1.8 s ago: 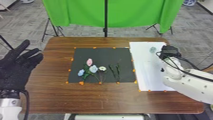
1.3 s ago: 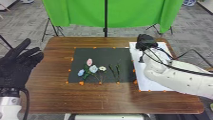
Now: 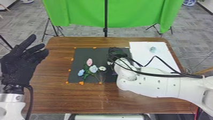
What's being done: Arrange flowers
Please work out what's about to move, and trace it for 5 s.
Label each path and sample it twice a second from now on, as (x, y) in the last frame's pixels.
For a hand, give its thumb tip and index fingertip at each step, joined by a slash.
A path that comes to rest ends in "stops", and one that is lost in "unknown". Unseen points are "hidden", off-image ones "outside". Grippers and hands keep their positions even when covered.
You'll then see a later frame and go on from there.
left hand: (18, 46)/(34, 36) (17, 47)/(34, 37) (18, 47)/(34, 38) (20, 47)/(37, 38) (21, 47)/(37, 38) (20, 48)/(37, 39) (21, 48)/(37, 39) (22, 47)/(38, 38) stops
right hand: (112, 63)/(111, 59) (113, 63)/(112, 59) (113, 63)/(112, 59) (113, 63)/(111, 59) (113, 62)/(110, 58) (118, 52)/(112, 48) (147, 46)/(139, 43) (155, 51)/(149, 51) (156, 55)/(152, 56) (155, 54)/(151, 53) (153, 53)/(149, 52)

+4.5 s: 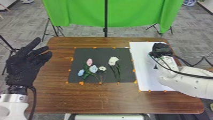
right hand: (155, 54)/(151, 53) (153, 53)/(149, 52) (153, 53)/(151, 50) (138, 52)/(136, 50) (128, 57)/(126, 54) (121, 66)/(120, 62) (120, 66)/(118, 63) (120, 66)/(118, 63) (120, 66)/(118, 63) (121, 66)/(119, 62) (125, 60)/(119, 56)

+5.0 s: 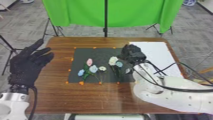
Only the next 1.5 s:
left hand: (27, 48)/(42, 40) (22, 59)/(37, 50) (17, 53)/(33, 44) (19, 54)/(35, 46)
right hand: (125, 60)/(119, 56) (144, 47)/(134, 47) (161, 37)/(150, 36) (162, 42)/(150, 41)

